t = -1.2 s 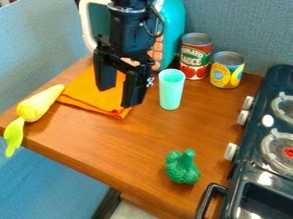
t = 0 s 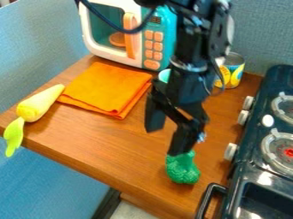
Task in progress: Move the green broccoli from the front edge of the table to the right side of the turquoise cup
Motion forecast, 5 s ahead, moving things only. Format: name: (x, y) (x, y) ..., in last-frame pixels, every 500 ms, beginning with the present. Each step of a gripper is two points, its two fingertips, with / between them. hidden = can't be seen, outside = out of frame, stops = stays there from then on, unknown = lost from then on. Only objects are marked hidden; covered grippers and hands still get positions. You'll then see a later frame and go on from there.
green toy broccoli: (183, 167) (183, 167) (183, 167) (183, 167) (182, 167) (182, 168) (198, 123) (207, 103) (207, 106) (203, 108) (198, 109)
black robot gripper: (154, 130)/(179, 154) (163, 136)/(184, 163) (171, 138)/(191, 166) (177, 142)/(197, 169) (179, 148)/(193, 168) (179, 155)/(189, 167) (194, 111)/(204, 120) (203, 92)/(213, 99) (204, 96)/(213, 103) (201, 98)/(210, 106) (183, 98)/(193, 106)

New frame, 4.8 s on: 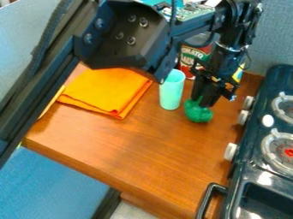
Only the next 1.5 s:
green toy broccoli: (199, 109) (197, 110) (196, 112) (194, 113)
black robot gripper: (196, 99)/(206, 107) (162, 96)/(175, 106) (128, 93)/(144, 106) (94, 90)/(113, 105)

